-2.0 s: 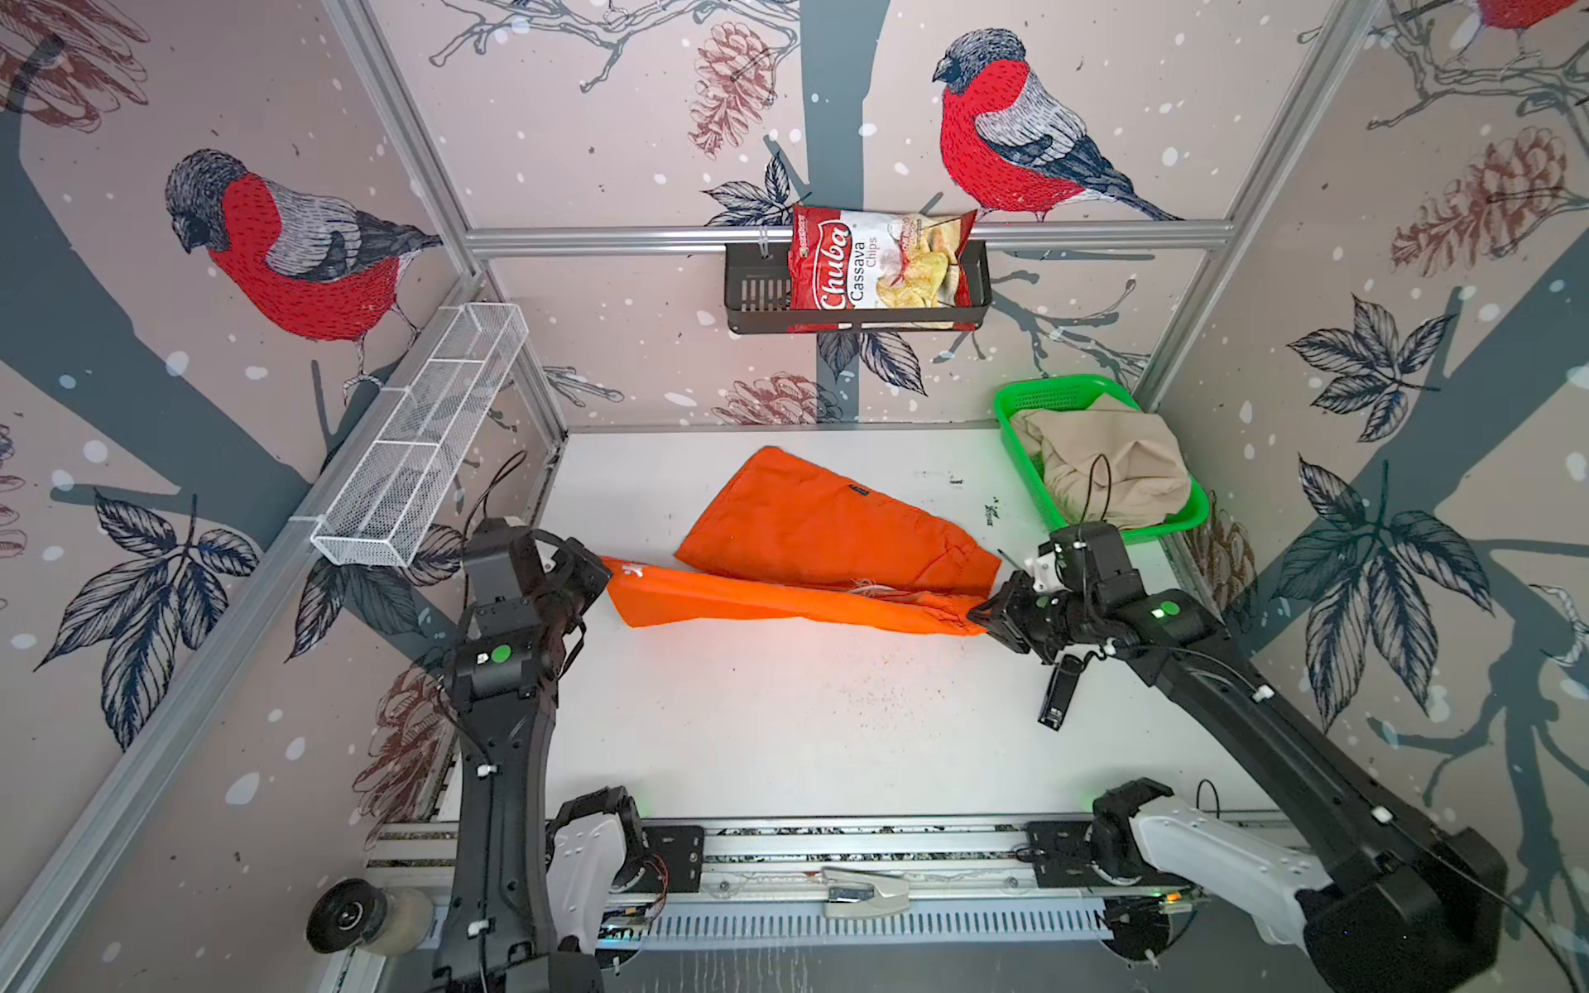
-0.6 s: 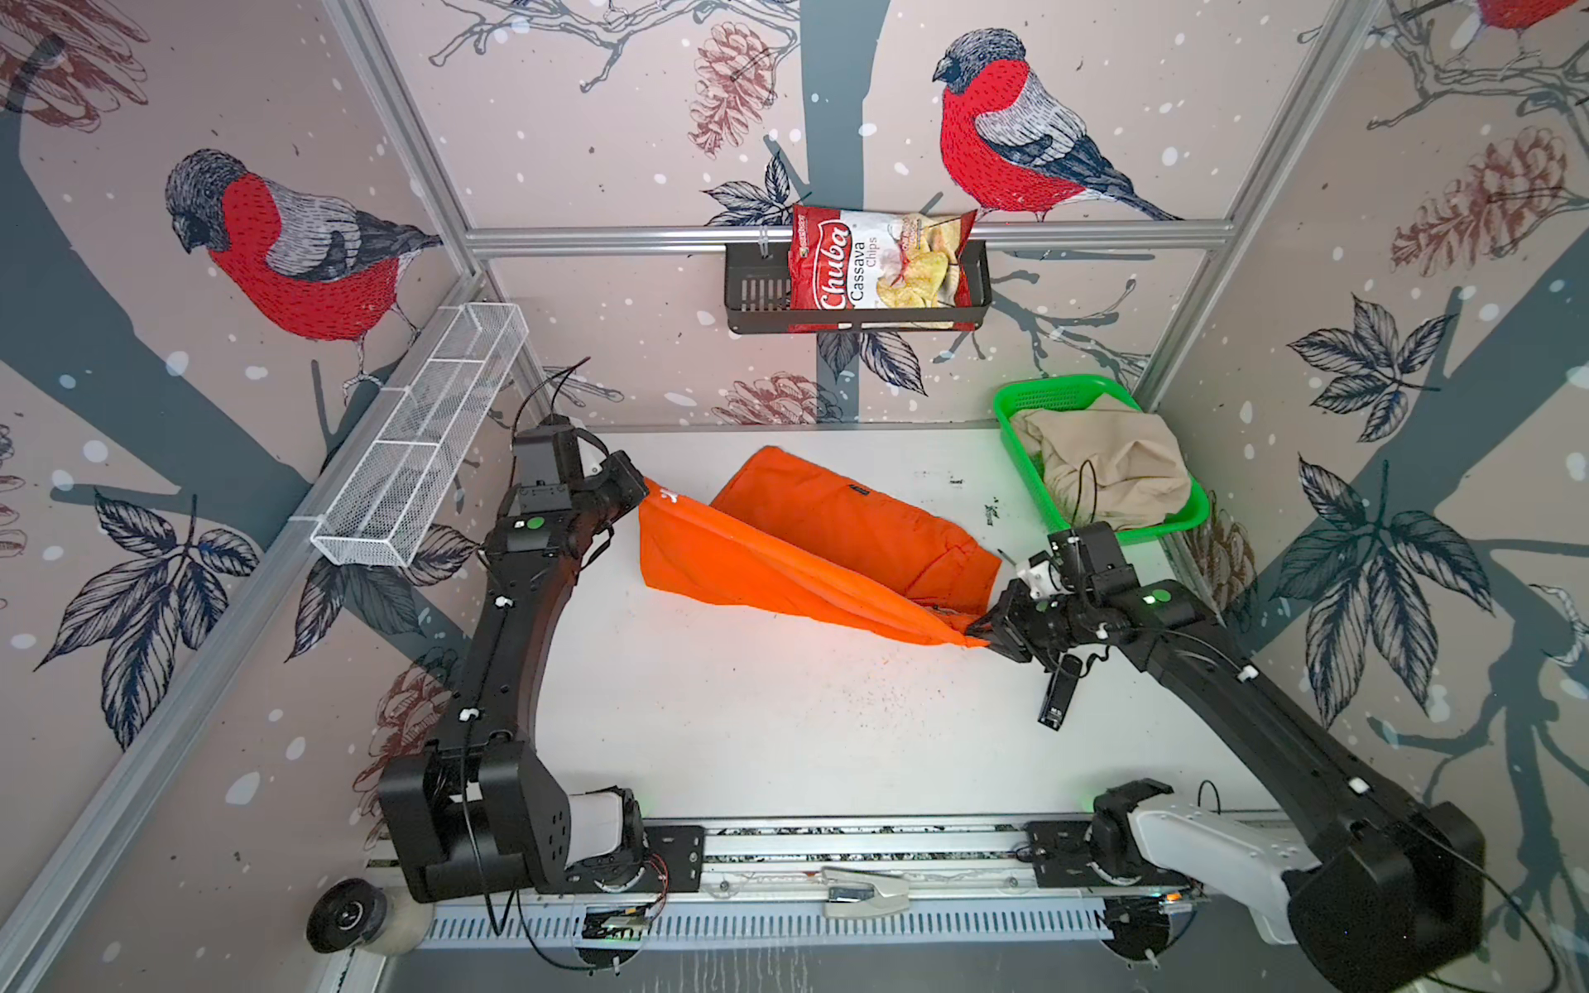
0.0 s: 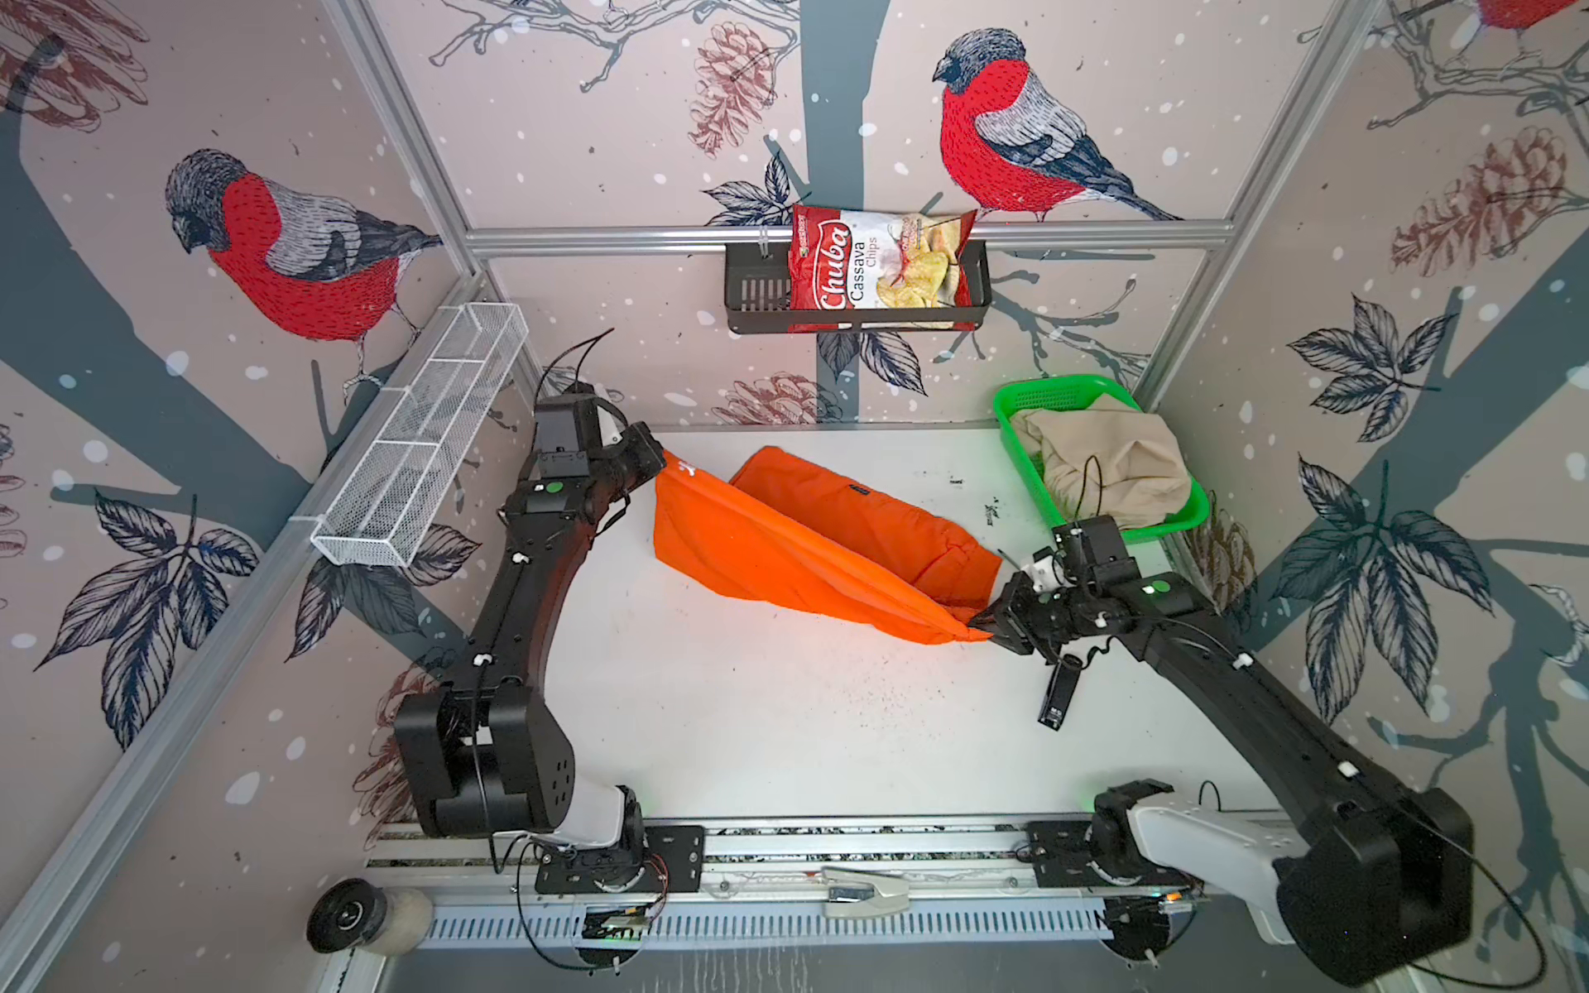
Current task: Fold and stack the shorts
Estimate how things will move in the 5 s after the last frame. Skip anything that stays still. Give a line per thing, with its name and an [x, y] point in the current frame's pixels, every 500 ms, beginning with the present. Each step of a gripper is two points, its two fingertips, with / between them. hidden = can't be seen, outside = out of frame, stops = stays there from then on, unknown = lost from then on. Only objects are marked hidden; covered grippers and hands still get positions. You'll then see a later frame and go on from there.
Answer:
robot's left gripper: [656, 445]/[656, 445] [659, 422]/[660, 422] [665, 431]/[665, 430] [675, 433]/[676, 433] [696, 431]/[696, 431] [725, 433]/[726, 432] [739, 446]/[740, 446] [742, 455]/[756, 446] [737, 436]/[758, 423] [754, 484]/[767, 476] [753, 545]/[762, 539]
robot's right gripper: [970, 623]/[975, 629] [971, 611]/[976, 617] [970, 607]/[975, 613] [973, 601]/[978, 606] [973, 594]/[979, 600] [976, 588]/[983, 594] [975, 579]/[984, 588] [971, 544]/[990, 569] [998, 505]/[1020, 534] [909, 528]/[934, 545] [896, 569]/[921, 584]

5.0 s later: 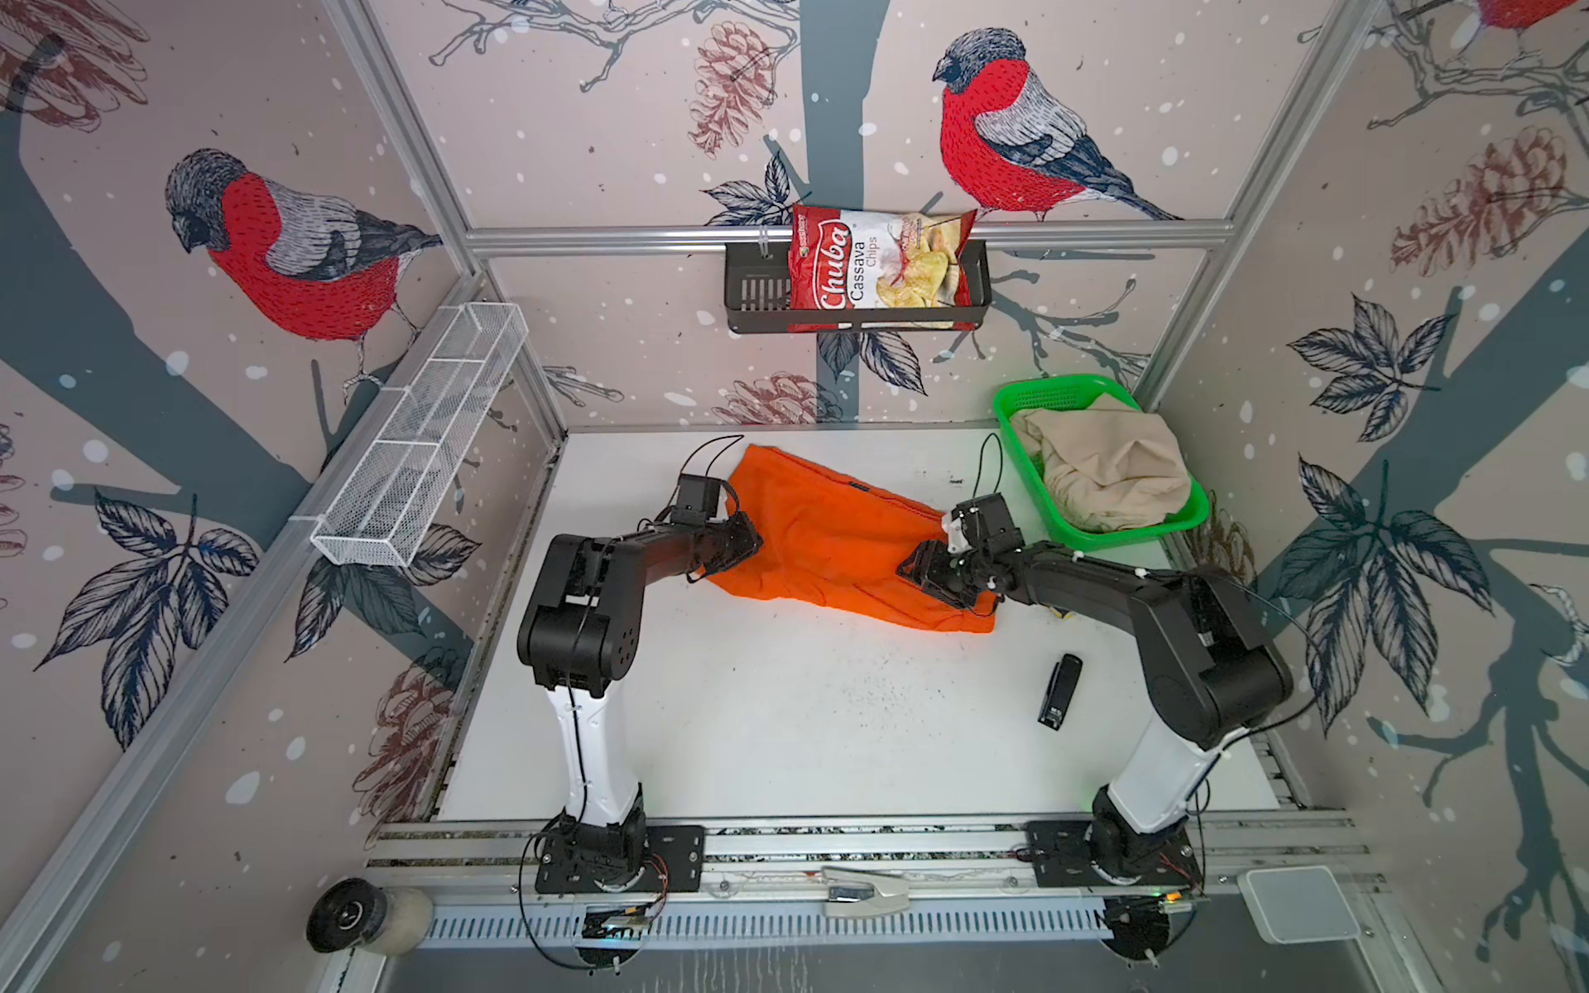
orange shorts: [832, 541] [839, 544] [827, 572] [824, 583] [825, 583] [823, 581] [809, 586] stops
robot's left gripper: [753, 546]/[762, 540] [739, 557]/[748, 552] [705, 602]/[715, 593] [724, 575]/[735, 568] [747, 593]/[756, 588] [732, 588]/[740, 582] [703, 576]/[722, 565] [817, 561]/[841, 571] [924, 595]/[938, 625] [975, 648]/[977, 686] [948, 650]/[952, 689]
robot's right gripper: [897, 570]/[922, 586] [915, 577]/[938, 594] [900, 603]/[925, 616] [870, 563]/[896, 573] [870, 590]/[895, 602] [879, 599]/[903, 611] [863, 563]/[887, 577] [971, 531]/[991, 551] [1028, 557]/[1044, 581] [1032, 570]/[1048, 595] [1030, 574]/[1044, 598]

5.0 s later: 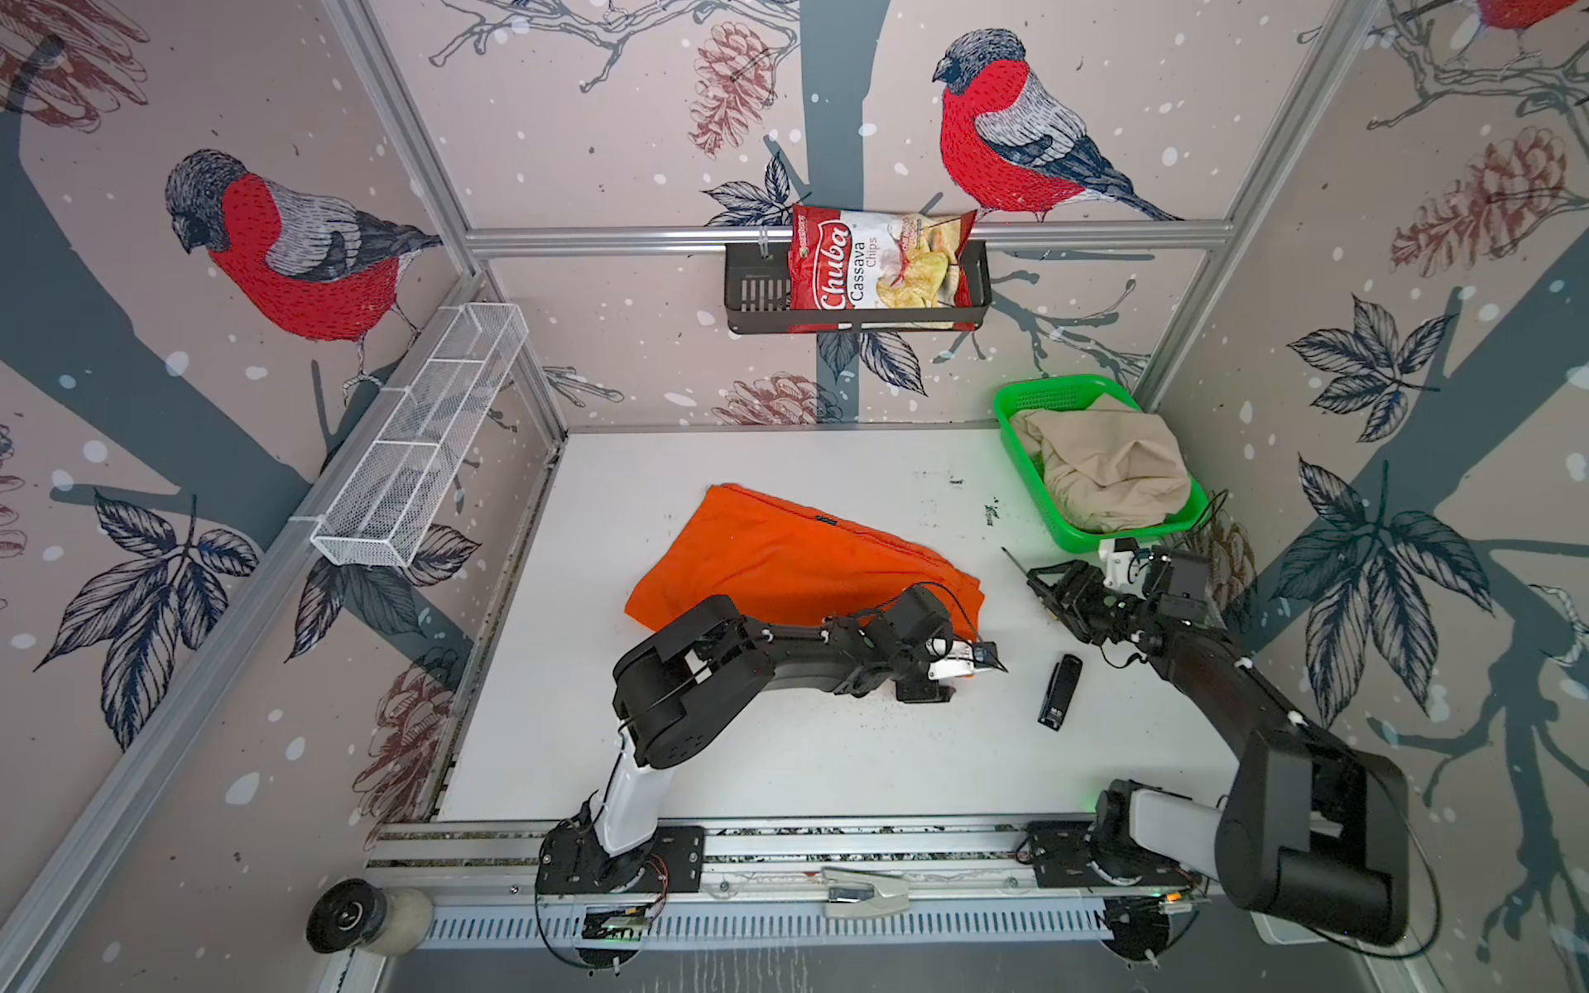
orange shorts: [799, 583] [792, 581] [787, 578] [785, 576] [785, 576] [785, 576] [788, 579] [798, 581] [820, 577] [841, 568] [848, 563]
robot's left gripper: [949, 650]/[953, 689] [945, 646]/[947, 653] [939, 623]/[943, 629] [936, 617]/[939, 623] [936, 614]/[939, 620] [938, 617]/[942, 623] [916, 600]/[937, 631] [799, 541]/[831, 550] [718, 557]/[751, 551] [723, 576]/[753, 567] [724, 574]/[753, 564]
robot's right gripper: [1030, 573]/[1045, 598] [1010, 581]/[1024, 605] [974, 584]/[989, 610] [961, 588]/[975, 620] [952, 593]/[964, 634] [942, 583]/[950, 623] [940, 594]/[946, 626] [945, 606]/[951, 619] [959, 579]/[966, 587] [977, 539]/[985, 545] [979, 520]/[987, 525]

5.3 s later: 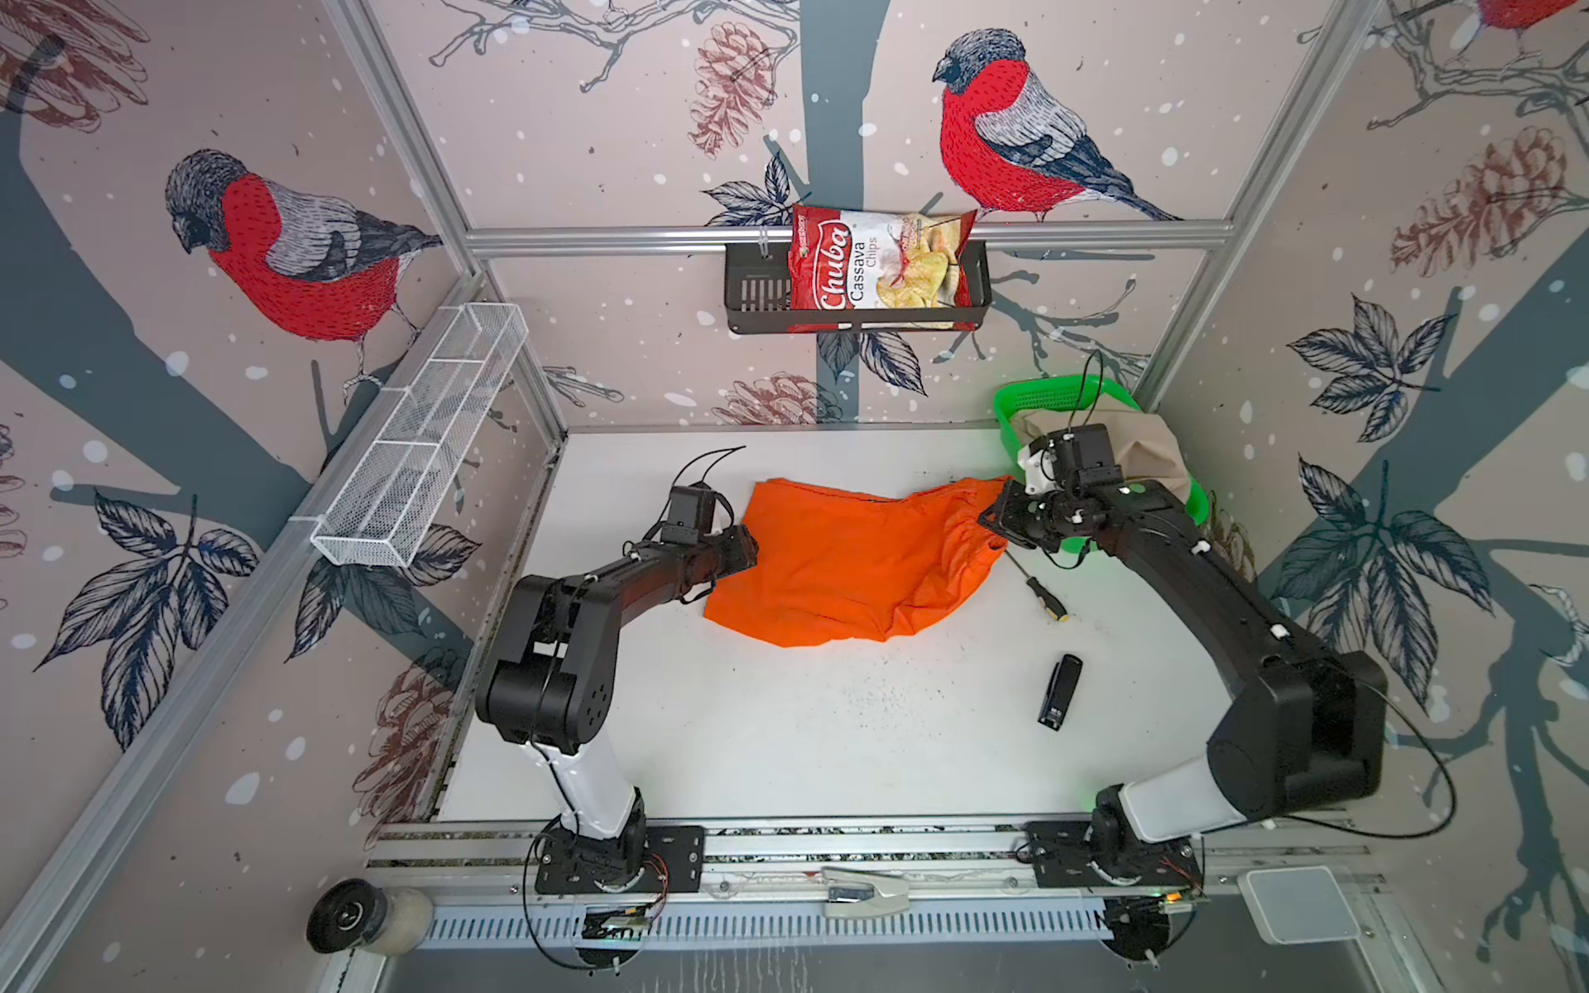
orange shorts: [852, 561] [879, 586] [893, 595] [884, 591] [864, 590] [857, 594] [857, 596] [857, 596] [834, 592] [808, 590] [800, 591]
robot's left gripper: [729, 556]/[756, 546] [737, 566]/[763, 556] [741, 590]/[766, 581] [769, 597]/[790, 589] [785, 595]/[796, 591] [785, 594]/[797, 590] [742, 580]/[762, 571] [809, 564]/[824, 562] [799, 591]/[815, 588] [760, 550]/[799, 547] [759, 581]/[807, 584]
robot's right gripper: [978, 518]/[986, 523] [1004, 548]/[1012, 551] [1024, 549]/[1032, 552] [983, 518]/[991, 520] [908, 514]/[917, 515] [842, 542]/[852, 542] [776, 555]/[814, 555] [894, 554]/[924, 567] [897, 605]/[924, 619] [887, 555]/[916, 570] [911, 577]/[942, 594]

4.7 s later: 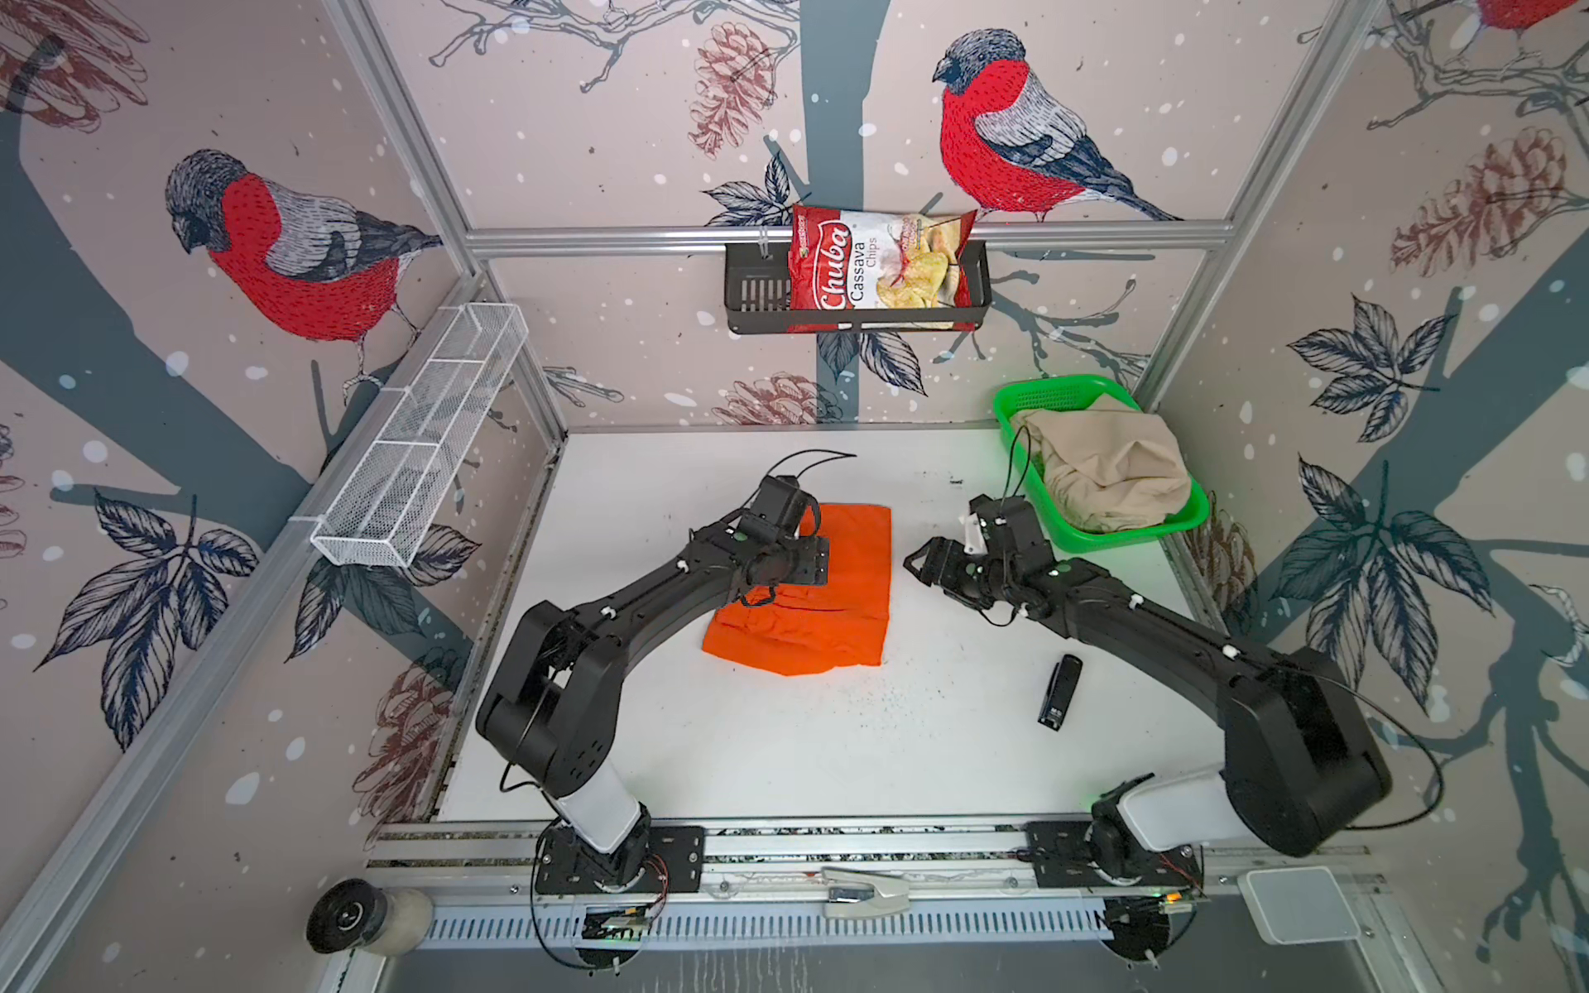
orange shorts: [804, 591] [797, 591] [723, 554] [673, 514] [658, 511] [650, 509] stops
robot's left gripper: [777, 557]/[823, 559] [735, 587]/[783, 588] [661, 550]/[706, 547] [615, 509]/[659, 503] [600, 510]/[642, 500] [592, 511]/[631, 493] [618, 478]/[663, 462] [669, 584]/[712, 568] [680, 576]/[722, 560] [685, 558]/[725, 542] [680, 549]/[723, 533]

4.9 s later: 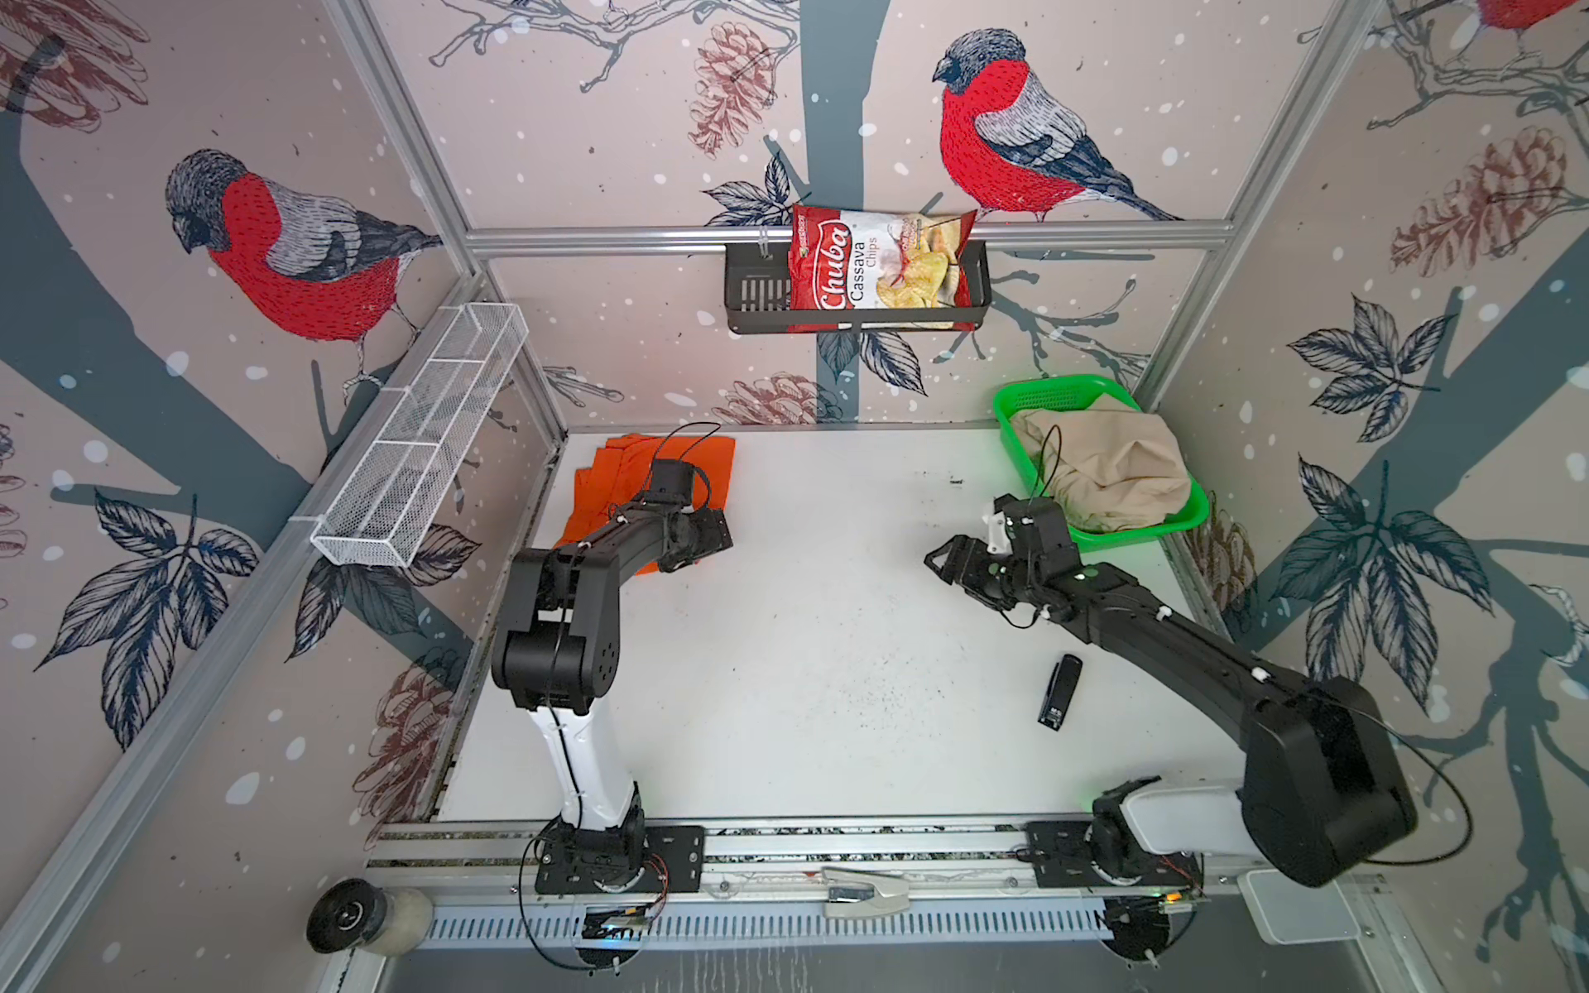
beige shorts: [1107, 462] [1107, 462] [1107, 462] [1106, 463] [1102, 464] [1103, 452] [1089, 429] [1057, 400] [925, 506] [874, 581] [861, 590]
robot's left gripper: [683, 552]/[724, 536] [696, 551]/[742, 538] [759, 574]/[805, 567] [783, 549]/[829, 544] [775, 546]/[820, 542] [768, 543]/[813, 536] [758, 517]/[805, 511] [738, 508]/[787, 507] [705, 504]/[758, 500] [701, 513]/[752, 510] [749, 560]/[793, 557]
robot's right gripper: [926, 559]/[956, 576] [932, 552]/[962, 569] [963, 522]/[995, 540] [1049, 473]/[1090, 493] [1084, 479]/[1124, 497] [1104, 472]/[1106, 473] [1138, 370]/[1140, 371] [1093, 332]/[1095, 332] [929, 465]/[931, 465] [876, 517]/[908, 504] [873, 587]/[915, 563]

